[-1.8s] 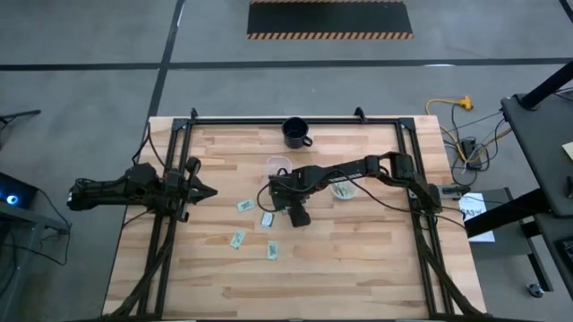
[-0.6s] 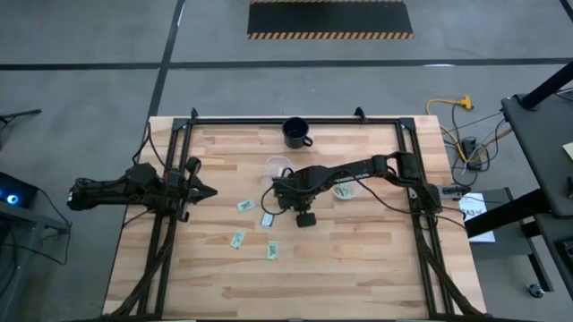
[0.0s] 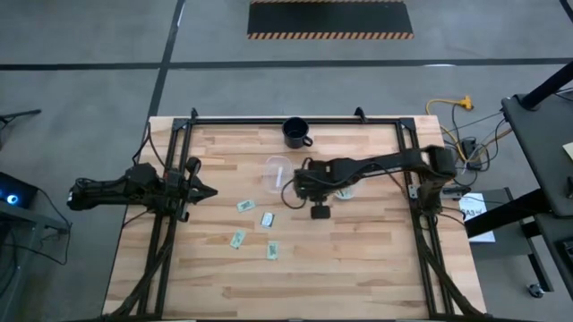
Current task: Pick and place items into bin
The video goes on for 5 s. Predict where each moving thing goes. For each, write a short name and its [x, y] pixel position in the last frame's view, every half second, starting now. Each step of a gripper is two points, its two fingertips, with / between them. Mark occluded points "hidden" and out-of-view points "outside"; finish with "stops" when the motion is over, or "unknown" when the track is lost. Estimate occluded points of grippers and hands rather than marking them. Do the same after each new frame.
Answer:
robot's right gripper: [310, 194]/[310, 194] [333, 182]/[333, 182] [343, 180]/[343, 180] [345, 178]/[345, 178] [344, 179]/[345, 178] [344, 180]/[346, 176] [343, 182]/[346, 175] [333, 191]/[333, 185] [345, 198]/[344, 194] [355, 195]/[355, 191] [364, 189]/[364, 185]

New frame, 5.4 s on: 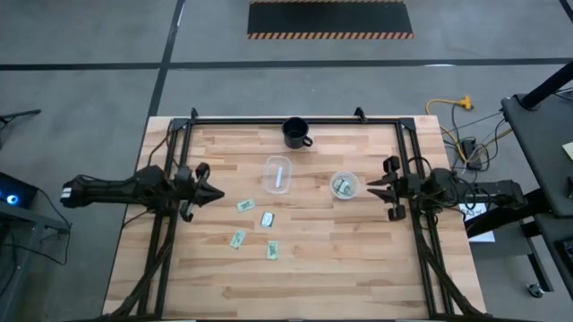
robot's left gripper: [223, 194]/[223, 194] [227, 192]/[227, 192] [231, 192]/[231, 192] [231, 200]/[231, 200] [237, 218]/[237, 218] [250, 221]/[250, 221] [251, 230]/[251, 230] [253, 232]/[253, 232] [256, 234]/[256, 234] [255, 227]/[255, 227] [250, 235]/[250, 235]

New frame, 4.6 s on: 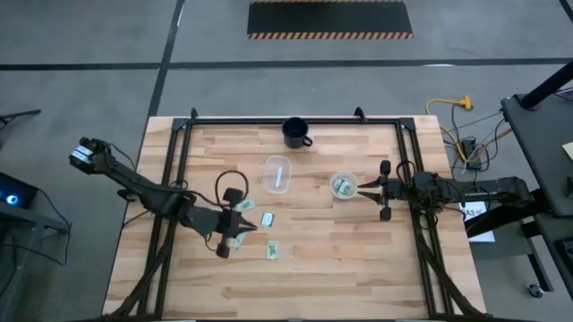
robot's left gripper: [254, 227]/[254, 227] [250, 236]/[250, 236] [236, 247]/[236, 247] [235, 248]/[235, 248] [237, 237]/[235, 240] [241, 230]/[232, 246] [249, 233]/[239, 251] [245, 232]/[235, 250] [243, 231]/[233, 248] [248, 233]/[239, 250] [248, 234]/[239, 250]

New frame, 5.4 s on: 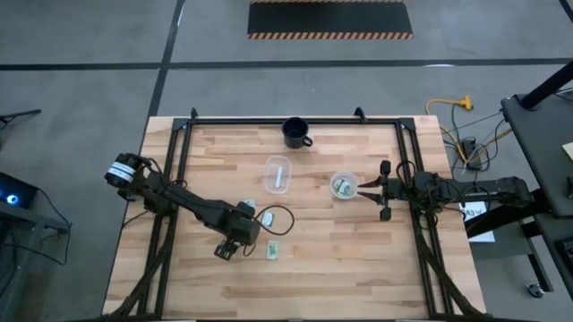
robot's left gripper: [248, 235]/[240, 249] [247, 238]/[243, 245] [245, 242]/[245, 242] [249, 237]/[249, 237] [268, 222]/[268, 222] [284, 205]/[284, 205] [283, 177]/[283, 177] [283, 168]/[283, 168] stops

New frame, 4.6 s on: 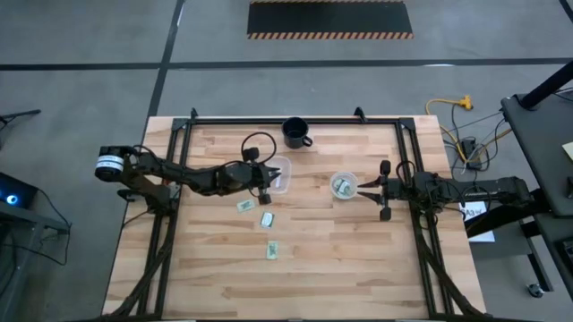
robot's left gripper: [281, 167]/[282, 170] [280, 167]/[282, 172] [280, 165]/[282, 174] [279, 168]/[281, 177] [272, 175]/[273, 184] [268, 188]/[267, 197] [271, 203]/[269, 212] [278, 206]/[276, 216] [278, 200]/[275, 218] [274, 200]/[272, 218] [272, 209]/[269, 226]

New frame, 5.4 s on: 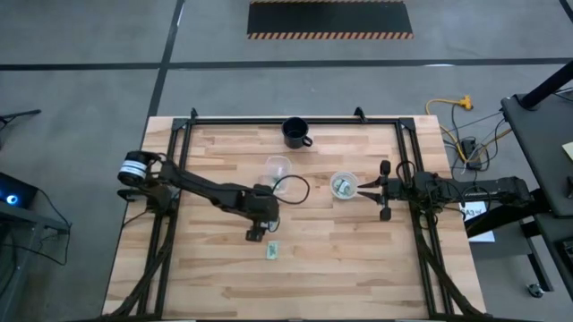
robot's left gripper: [275, 210]/[271, 227] [275, 215]/[272, 231] [275, 214]/[272, 230] [275, 214]/[272, 230] [275, 216]/[273, 227] [274, 219]/[273, 225] [274, 222]/[274, 223] [277, 220]/[276, 221] [283, 199]/[283, 200] [286, 185]/[286, 187] [282, 174]/[282, 175]

